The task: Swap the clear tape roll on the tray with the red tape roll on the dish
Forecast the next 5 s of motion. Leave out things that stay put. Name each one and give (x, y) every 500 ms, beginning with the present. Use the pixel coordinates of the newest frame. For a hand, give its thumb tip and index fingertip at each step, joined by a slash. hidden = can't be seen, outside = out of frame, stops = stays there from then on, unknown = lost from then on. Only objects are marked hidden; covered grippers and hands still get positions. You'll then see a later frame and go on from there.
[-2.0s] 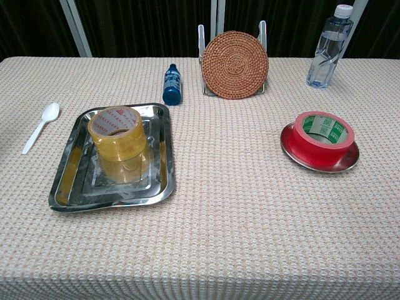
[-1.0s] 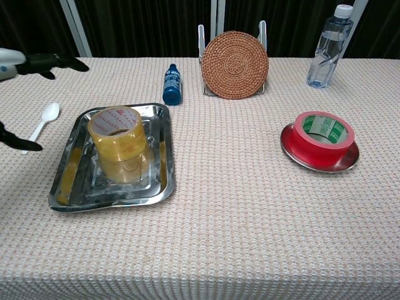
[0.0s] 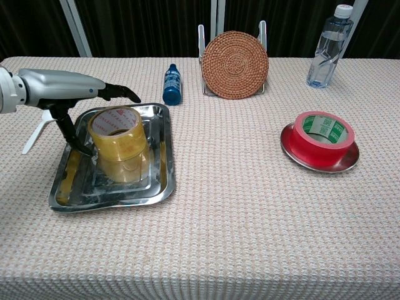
clear yellowish tape roll: (118, 133) (117, 134) (130, 125) (187, 106) (225, 107) (228, 118) stops
red tape roll: (321, 139) (321, 139) (321, 139) (321, 139) (321, 139) (321, 139) (321, 139) (321, 139) (321, 139) (319, 133) (290, 134)
left robot hand: (92, 154)/(140, 101) (97, 151)/(138, 110) (111, 142)/(150, 101) (168, 122)/(207, 79) (207, 120)/(242, 80) (190, 123)/(227, 78) (116, 110)/(151, 52) outside outside outside outside
right robot hand: outside outside outside outside outside outside outside (354, 151)/(307, 89) (340, 157)/(296, 98) (329, 155)/(290, 104) (303, 158)/(260, 108)

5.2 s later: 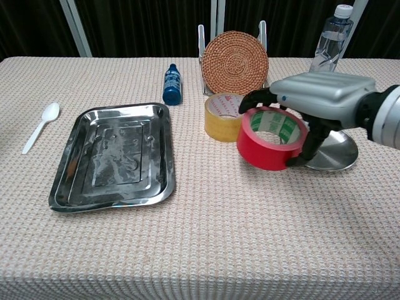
clear yellowish tape roll: (228, 118) (228, 118) (228, 118) (228, 118) (228, 118) (237, 113) (276, 88) (330, 123) (327, 136) stops
red tape roll: (272, 138) (236, 155) (224, 165) (223, 168) stops
left robot hand: outside outside outside outside outside outside outside outside outside (0, 137)/(28, 59) (124, 179)/(185, 98)
right robot hand: (287, 164)/(239, 112) (253, 179)/(199, 121) (252, 161)/(197, 96) (256, 134)/(205, 70) (242, 132)/(199, 84) (246, 129)/(207, 84) (288, 107)/(244, 53) (342, 142)/(298, 88) (344, 159)/(297, 99) (391, 103)/(357, 19) outside

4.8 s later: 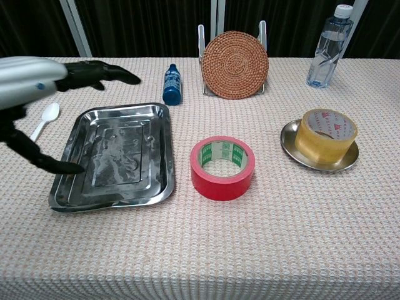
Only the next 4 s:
red tape roll: (223, 168) (223, 168) (223, 168) (223, 168) (209, 143) (129, 120) (131, 137) stops
left robot hand: (84, 169)/(140, 81) (183, 193)/(253, 123) (198, 186)/(259, 134) (200, 192)/(257, 149) (188, 168)/(244, 121) (114, 144)/(159, 97) (114, 156)/(157, 105) (70, 135)/(104, 71) outside

